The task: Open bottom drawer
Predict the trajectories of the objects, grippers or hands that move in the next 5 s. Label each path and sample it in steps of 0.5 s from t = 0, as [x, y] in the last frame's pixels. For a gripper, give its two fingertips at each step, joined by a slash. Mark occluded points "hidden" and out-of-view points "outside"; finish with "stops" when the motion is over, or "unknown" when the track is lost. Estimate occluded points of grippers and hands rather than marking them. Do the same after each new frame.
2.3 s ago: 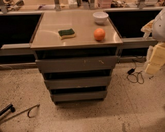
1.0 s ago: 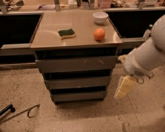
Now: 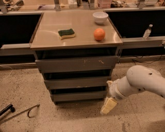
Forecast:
robot gripper with yellow fingers: [107, 82]/[102, 113] [104, 84]/[99, 114] [97, 84]/[94, 112] [91, 92]/[89, 119] [88, 96]/[87, 120] [87, 95]/[85, 118] [88, 89]/[85, 109] [87, 88]/[84, 107] [86, 88]/[83, 107] [85, 89]/[82, 107] [85, 90]/[82, 108]

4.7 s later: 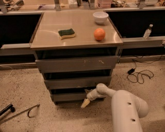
grey drawer: [79, 93] [79, 93] [79, 93] [79, 93] [79, 93] [79, 95] [79, 97] [79, 99] [79, 101] [79, 103] [80, 105]
robot gripper with yellow fingers: [85, 90]/[82, 108] [84, 90]/[82, 108] [83, 90]/[81, 108] [82, 90]/[80, 108] [82, 90]/[80, 108] [82, 91]/[79, 109] [82, 93]/[80, 111] [83, 97]/[80, 115] [83, 100]/[81, 119] [83, 103]/[81, 122] [84, 107]/[81, 127]

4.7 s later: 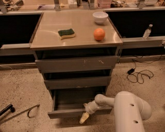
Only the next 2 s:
grey drawer: [79, 103] [80, 106] [80, 108] [80, 110] [80, 110]
robot gripper with yellow fingers: [84, 104]/[81, 123] [84, 109]/[81, 128] [84, 113]/[81, 131] [83, 116]/[81, 131] [84, 117]/[81, 131]

